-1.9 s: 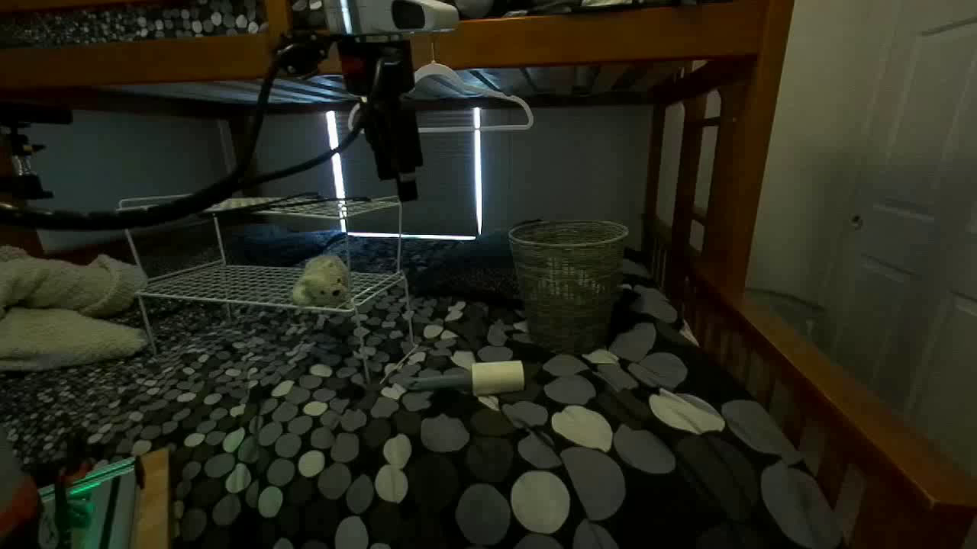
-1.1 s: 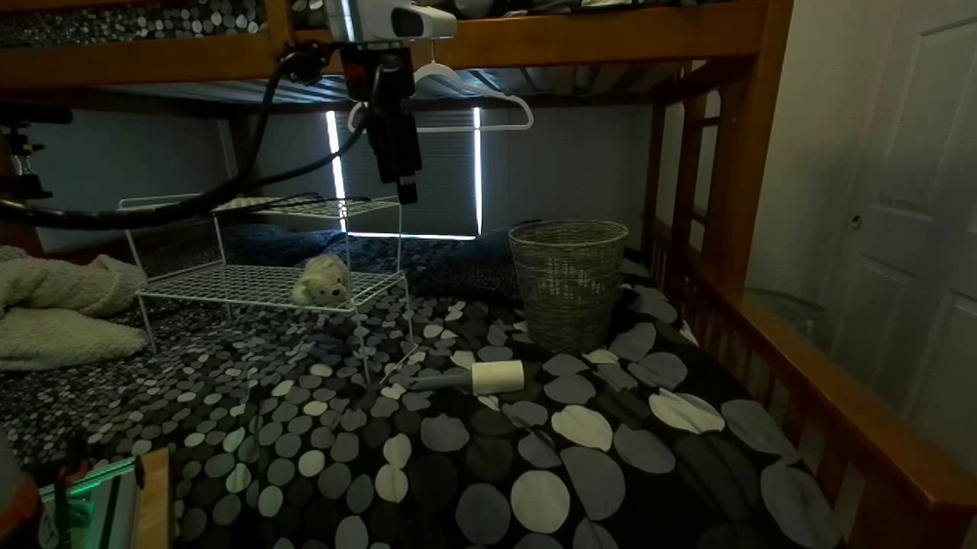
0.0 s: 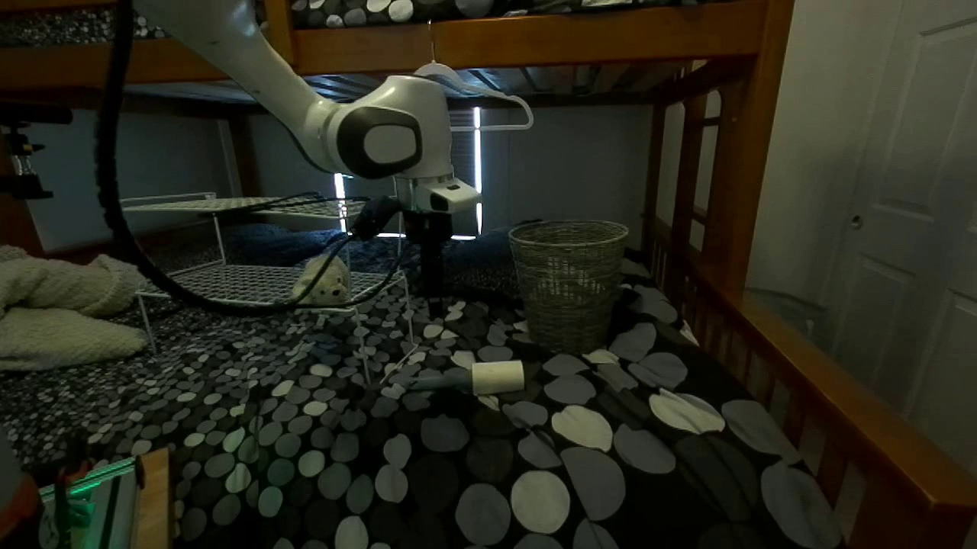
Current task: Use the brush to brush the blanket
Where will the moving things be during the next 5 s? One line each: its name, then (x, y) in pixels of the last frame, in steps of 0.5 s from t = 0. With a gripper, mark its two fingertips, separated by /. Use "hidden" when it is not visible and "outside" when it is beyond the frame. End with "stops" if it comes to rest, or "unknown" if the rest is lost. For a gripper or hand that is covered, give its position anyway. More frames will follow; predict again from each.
lint roller brush with grey handle: (472, 378) (472, 378) (472, 378) (472, 378) (472, 378) (472, 378) (472, 378) (476, 375) (489, 349) (512, 324) (535, 327)
gripper: (438, 313)/(437, 290) (441, 311)/(439, 289) (430, 341)/(429, 320) (437, 373)/(439, 353) (454, 377)/(456, 358) (460, 382)/(461, 364) (464, 389)/(464, 376) (466, 384)/(466, 380) (482, 355)/(482, 351) (491, 317)/(490, 314) (523, 340)/(522, 338)

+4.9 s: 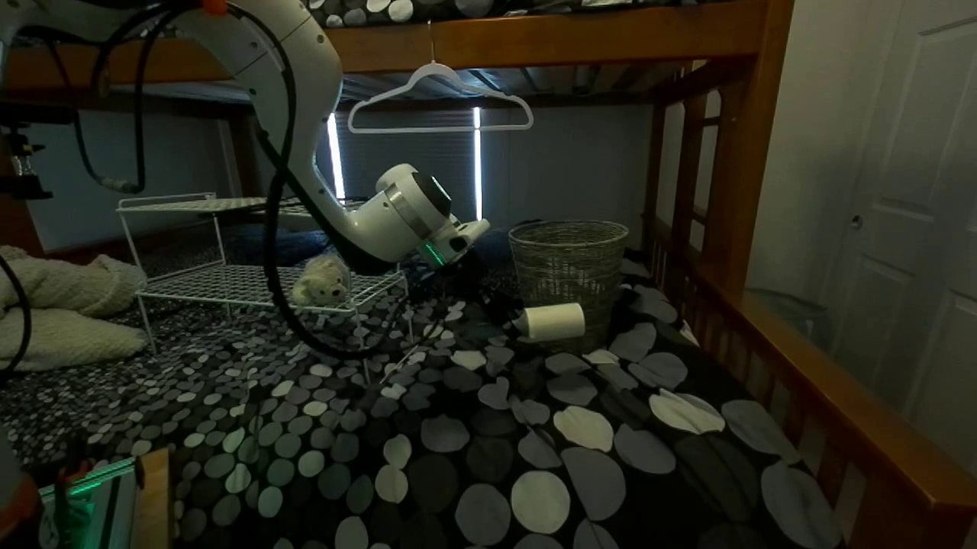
lint roller brush with grey handle: (533, 325) (550, 338) (576, 348) (599, 364) (608, 390) (628, 406) (642, 428) (640, 443) (640, 449) (647, 444) (651, 410)
gripper: (516, 334)/(515, 332) (545, 359)/(542, 357) (574, 358)/(571, 356) (595, 371)/(592, 369) (602, 403)/(598, 400) (618, 420)/(615, 414) (629, 445)/(628, 437) (621, 462)/(623, 453) (616, 473)/(619, 464) (631, 463)/(632, 454) (639, 419)/(638, 412)

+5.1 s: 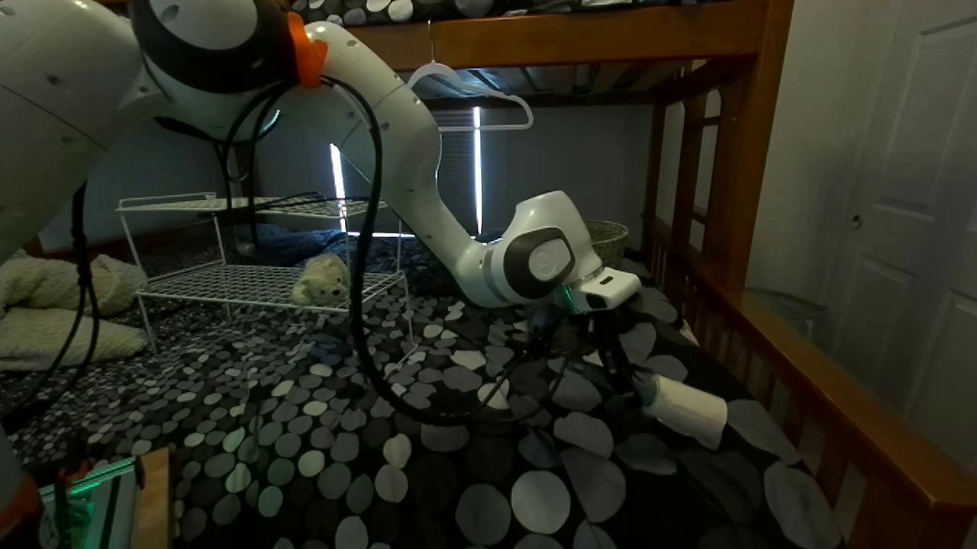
lint roller brush with grey handle: (652, 400) (624, 363) (583, 342) (568, 345) (548, 355) (537, 382) (540, 420) (551, 445) (554, 392) (511, 338) (493, 327)
gripper: (636, 407)/(635, 401) (614, 372)/(611, 368) (575, 355)/(572, 352) (564, 356)/(561, 354) (544, 366)/(541, 364) (524, 398)/(523, 396) (528, 440)/(529, 436) (529, 466)/(531, 461) (540, 406)/(542, 402) (502, 347)/(503, 345) (477, 335)/(476, 334)

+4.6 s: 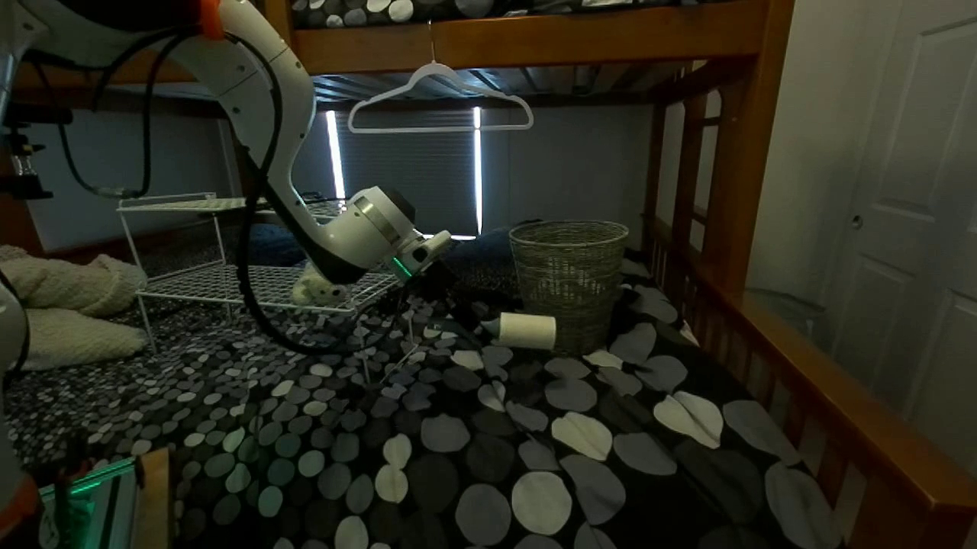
lint roller brush with grey handle: (501, 328) (491, 327) (486, 326) (489, 336) (486, 362) (489, 381) (488, 401) (476, 423) (470, 435) (482, 392) (496, 336)
gripper: (491, 340)/(491, 338) (477, 336)/(476, 335) (480, 339)/(478, 338) (491, 341)/(487, 341) (485, 371)/(481, 371) (485, 403)/(482, 402) (482, 424)/(482, 421) (461, 442)/(464, 438) (450, 451)/(456, 446) (464, 403)/(470, 400) (484, 345)/(486, 344)

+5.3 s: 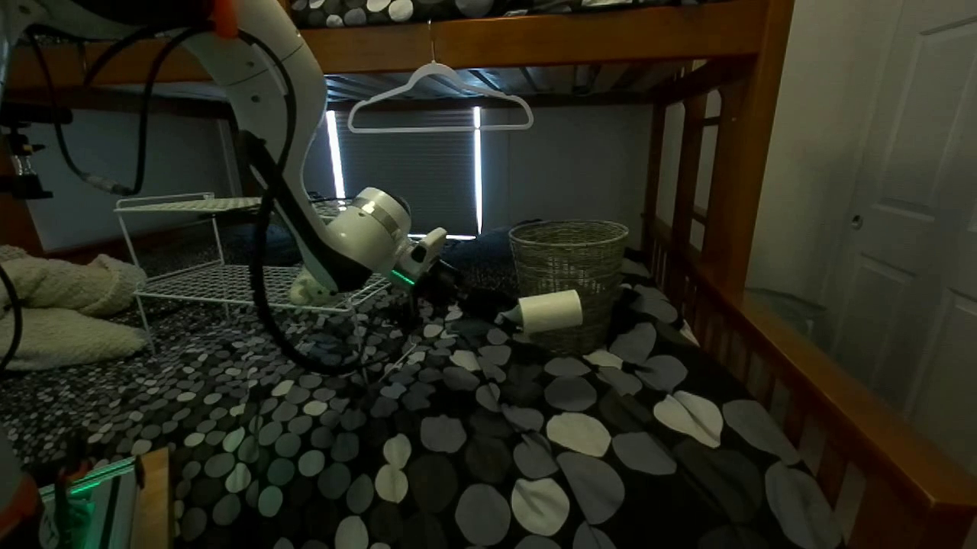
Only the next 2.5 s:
lint roller brush with grey handle: (519, 316) (522, 331) (526, 347) (528, 360) stops
gripper: (515, 328)/(515, 328) (535, 340)/(532, 342) (538, 371)/(535, 373) (511, 353)/(499, 355) (465, 321)/(453, 312) (416, 343)/(410, 325)

